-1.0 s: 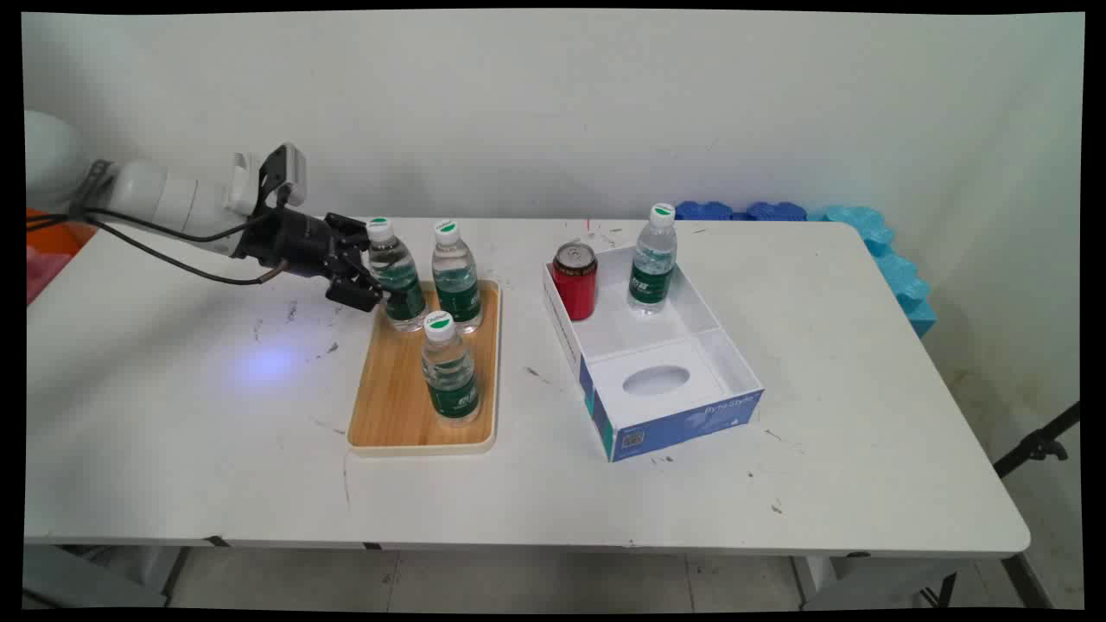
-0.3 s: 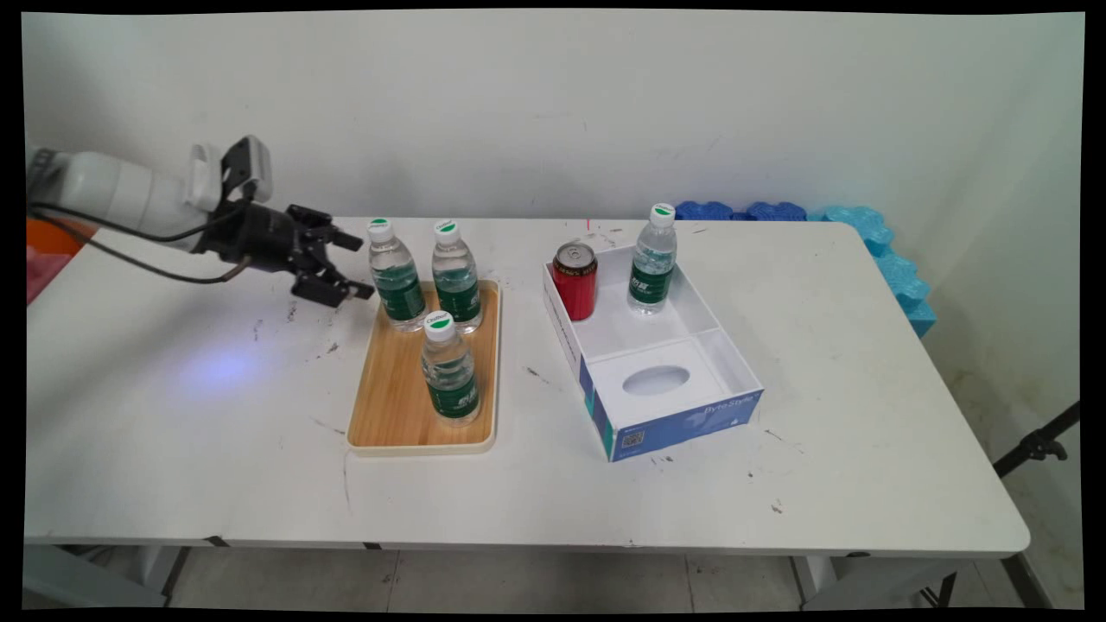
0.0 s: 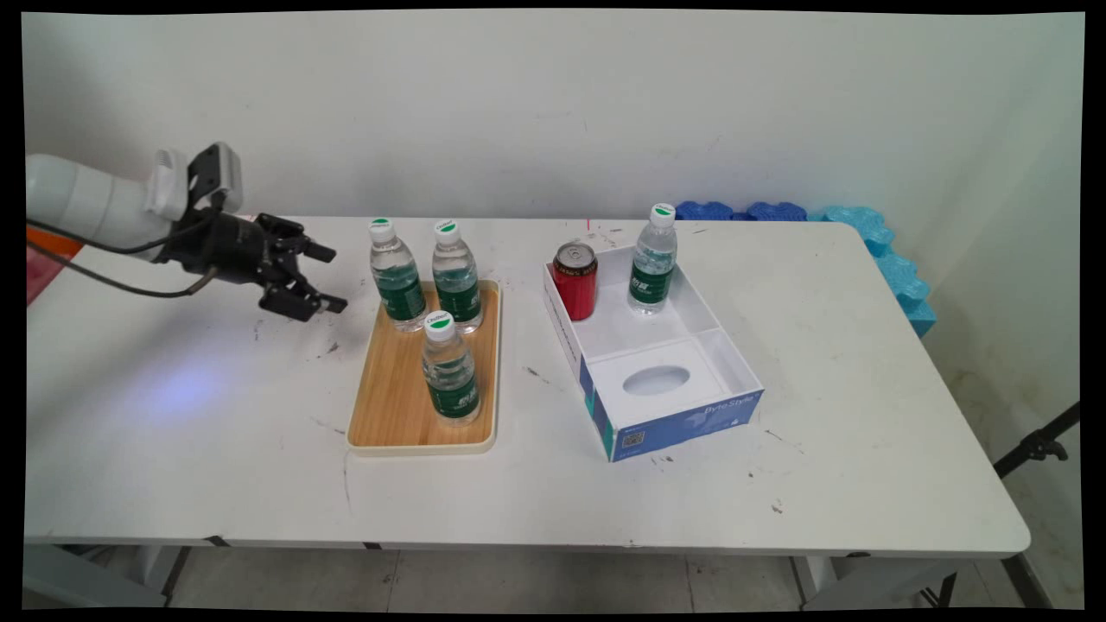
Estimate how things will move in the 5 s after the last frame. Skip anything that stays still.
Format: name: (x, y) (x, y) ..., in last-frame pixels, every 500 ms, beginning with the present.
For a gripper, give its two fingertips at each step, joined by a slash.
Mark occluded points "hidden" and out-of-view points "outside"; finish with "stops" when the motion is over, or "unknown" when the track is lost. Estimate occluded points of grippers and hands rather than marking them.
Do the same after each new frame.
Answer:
clear water bottle with green label: (653, 261) (653, 261) (653, 261) (653, 261) (653, 261) (653, 261) (653, 261) (654, 261) (657, 262) (659, 261) (644, 239)
black robot gripper: (334, 256)/(344, 306) (325, 258)/(336, 312) (356, 221)/(366, 282) (425, 168)/(442, 228) (506, 153)/(533, 208) (569, 176)/(598, 226) (602, 205)/(632, 252) (631, 229)/(660, 274) (643, 236)/(669, 277) (652, 240)/(677, 278) (638, 217)/(663, 257)

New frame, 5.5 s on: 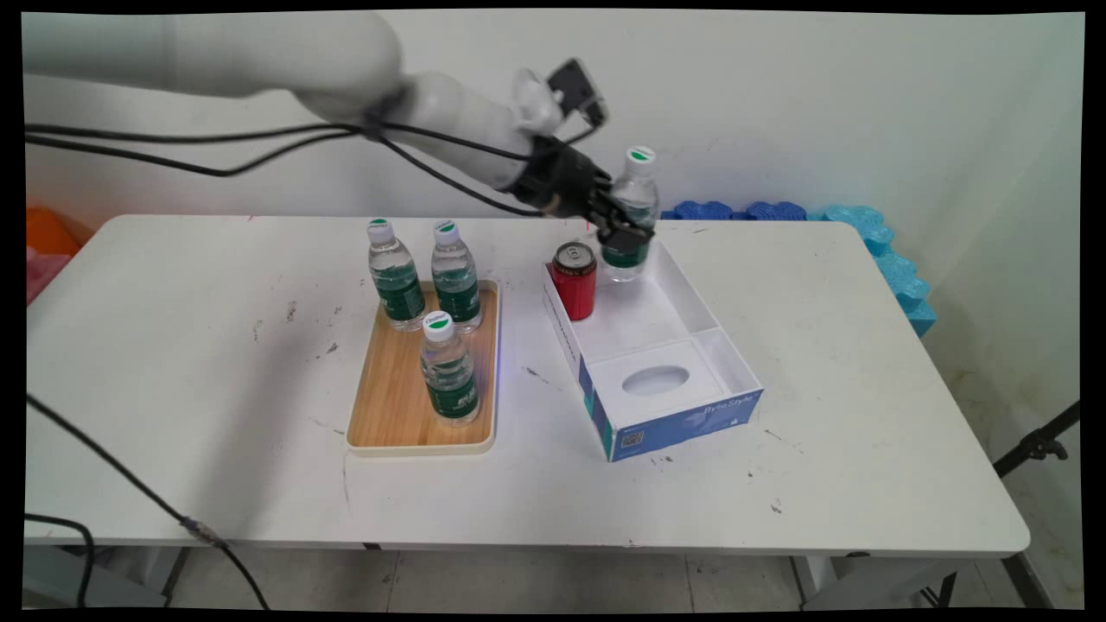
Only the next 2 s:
clear water bottle with green label: (631, 218) (552, 214) (475, 229) (415, 273) (391, 306)
black robot gripper: (626, 195)/(650, 237) (544, 182)/(562, 234) (466, 194)/(478, 251) (410, 235)/(419, 293) (389, 270)/(396, 325)

